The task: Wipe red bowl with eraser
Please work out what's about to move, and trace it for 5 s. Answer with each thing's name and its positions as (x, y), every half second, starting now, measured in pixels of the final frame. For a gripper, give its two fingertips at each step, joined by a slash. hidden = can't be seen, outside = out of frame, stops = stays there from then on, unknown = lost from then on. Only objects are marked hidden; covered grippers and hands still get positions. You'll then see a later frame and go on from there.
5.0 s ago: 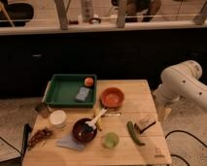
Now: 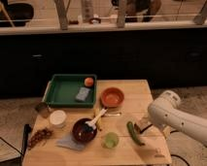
robot's right gripper: (166, 136)/(145, 120) (166, 136)/(144, 121) (166, 136)/(143, 121) (165, 135)/(142, 122) (163, 136)/(141, 122) (162, 136)/(140, 122) (160, 136)/(139, 122) (159, 137)/(139, 121) (158, 137)/(139, 120) (156, 138)/(139, 121) (155, 139)/(139, 121)

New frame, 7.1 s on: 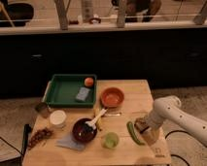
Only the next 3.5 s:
wooden block eraser with black felt: (145, 125) (145, 125) (145, 125) (146, 126) (148, 129) stops
robot's right gripper: (153, 140)/(138, 122) (153, 140)/(139, 122) (155, 138)/(141, 119) (150, 132)/(145, 124) (148, 128)/(147, 127) (148, 128)/(147, 127) (149, 129)/(148, 128) (149, 130)/(149, 129)

